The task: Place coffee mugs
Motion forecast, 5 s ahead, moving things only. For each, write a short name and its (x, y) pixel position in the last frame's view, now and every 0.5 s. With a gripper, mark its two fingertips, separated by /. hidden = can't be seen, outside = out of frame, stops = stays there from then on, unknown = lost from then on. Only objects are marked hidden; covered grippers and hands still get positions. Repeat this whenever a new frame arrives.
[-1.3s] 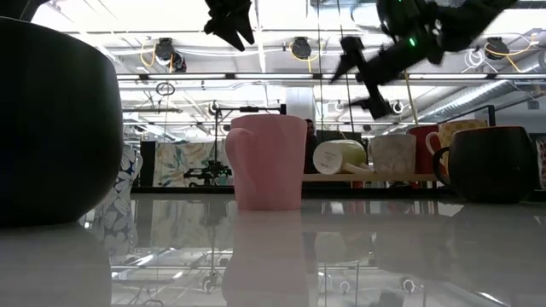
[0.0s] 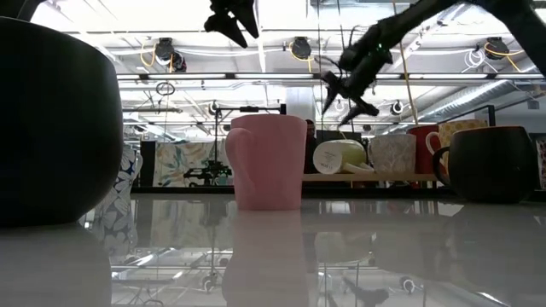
light green mug with white handle: (340, 158) (340, 157) (339, 157) (339, 157) (341, 140) (343, 124) (337, 117) (345, 127) (347, 133) (341, 140) (338, 142)
robot's left gripper: (247, 48)/(258, 39) (246, 48)/(258, 39) (246, 48)/(258, 39) (245, 49)/(257, 40) (243, 50)/(255, 42) (243, 50)/(256, 42) (245, 48)/(259, 39) (250, 43)/(264, 33) (252, 39)/(267, 27) (250, 40)/(265, 30) (248, 43)/(263, 34)
robot's right gripper: (325, 116)/(340, 127) (332, 128)/(346, 141) (335, 132)/(346, 141) (339, 141)/(347, 150) (336, 133)/(336, 134) (335, 103)/(335, 103) (326, 98)/(326, 98) (333, 107)/(333, 107) (335, 117)/(336, 118) (330, 115)/(334, 116) (327, 114)/(331, 116)

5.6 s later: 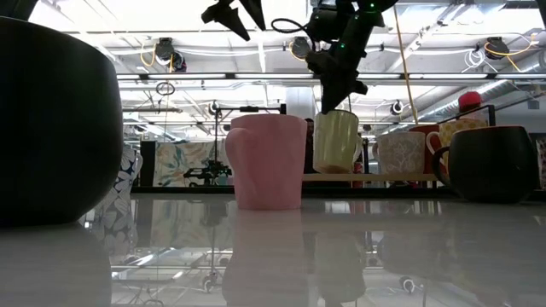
robot's left gripper: (250, 41)/(264, 31) (251, 38)/(266, 28) (252, 37)/(267, 27) (251, 37)/(266, 28) (255, 34)/(270, 21) (259, 30)/(276, 13) (266, 22)/(284, 1) (274, 19)/outside (271, 22)/(287, 5) (263, 33)/(279, 20) (259, 31)/(275, 18)
robot's right gripper: (325, 113)/(325, 113) (317, 107)/(324, 111) (319, 60)/(326, 68) (319, 86)/(319, 86) (307, 121)/(307, 121) (310, 140)/(310, 140) (313, 132)/(313, 132) (316, 116)/(316, 116) (333, 52)/(333, 52) (321, 81)/(321, 81) (350, 114)/(350, 114)

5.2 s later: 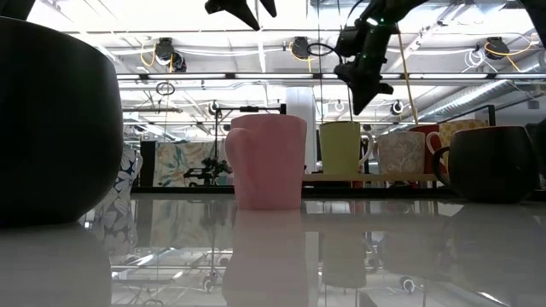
light green mug with white handle: (342, 148) (340, 147) (330, 146) (318, 148) (316, 148) (313, 148) (317, 148) (317, 148) (317, 148) (317, 148) (330, 137)
robot's right gripper: (356, 116)/(356, 116) (371, 134)/(371, 134) (367, 128)/(367, 128) (349, 128)/(349, 128) (347, 134)/(347, 134) (341, 131)/(341, 131) (327, 123)/(327, 123) (328, 98)/(332, 100) (323, 117)/(341, 124) (324, 132)/(335, 136) (339, 122)/(340, 123)

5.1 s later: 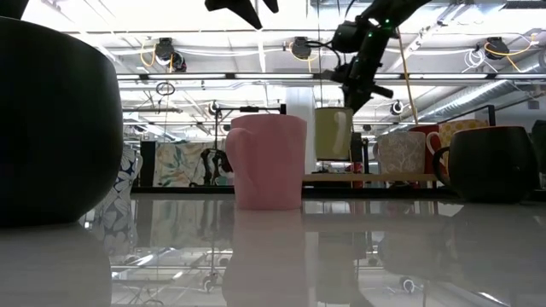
light green mug with white handle: (334, 134) (346, 139) (357, 143) (358, 148) (358, 148) (358, 148) (357, 148) (355, 148) (354, 148) (352, 148) (348, 149)
beige patterned mug: (401, 153) (401, 153) (401, 153) (403, 153) (403, 153) (403, 153) (401, 153) (396, 153) (391, 154) stops
robot's left gripper: (260, 29)/(275, 14) (260, 30)/(275, 15) (260, 32)/(274, 18) (260, 32)/(274, 18) (259, 34)/(274, 20) (265, 33)/(279, 19) (279, 24)/(294, 8) (278, 24)/(293, 9) (276, 26)/(291, 11) (276, 28)/(291, 13) (275, 33)/(290, 18)
robot's right gripper: (346, 119)/(346, 119) (367, 122)/(367, 122) (368, 127)/(369, 127) (364, 128)/(372, 130) (373, 89)/(379, 94) (408, 132)/(408, 133) (409, 149)/(409, 149) (405, 155)/(405, 155) (390, 150)/(390, 150) (368, 128)/(368, 128) (355, 136)/(355, 136)

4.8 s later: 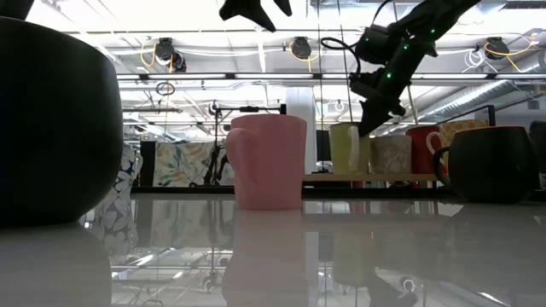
blue and white floral mug: (111, 177) (111, 177) (111, 177) (111, 177) (111, 177) (111, 177) (111, 177) (158, 132) (217, 76) (261, 68) (286, 87)
robot's left gripper: (275, 32)/(290, 17) (274, 34)/(289, 19) (253, 46)/(264, 33) (177, 110)/(189, 107) (154, 119)/(167, 123) (130, 124)/(150, 132) (112, 156)/(126, 162) (154, 136)/(155, 136) (229, 57)/(230, 57) (273, 52)/(274, 52) (293, 72)/(294, 72)
robot's right gripper: (361, 135)/(361, 135) (356, 136)/(356, 136) (353, 101)/(353, 101) (355, 75)/(355, 75) (353, 68)/(353, 68) (352, 67)/(352, 67) (353, 60)/(353, 60) stops

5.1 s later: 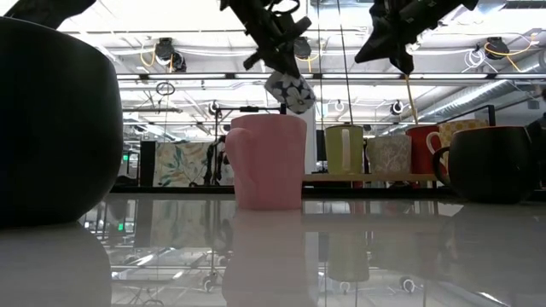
blue and white floral mug: (290, 91) (291, 97) (291, 103) (292, 109) (300, 114) (301, 115) (307, 144) (309, 151) stops
robot's left gripper: (297, 76)/(298, 76) (299, 52)/(301, 51) (300, 82)/(301, 81) (299, 94)/(301, 93) (303, 100)/(306, 97) (306, 98)/(310, 96) (309, 108)/(314, 106) (309, 114)/(313, 112) (332, 102)/(336, 99) (332, 119)/(336, 118) (316, 136)/(320, 136)
robot's right gripper: (355, 58)/(355, 58) (357, 61)/(357, 61) (359, 63)/(359, 63) (362, 66)/(362, 66) (363, 65)/(363, 65) (367, 64)/(367, 64) (367, 63)/(367, 63) (367, 62)/(367, 62) (366, 69)/(366, 69) (366, 76)/(366, 76) (359, 67)/(359, 67)

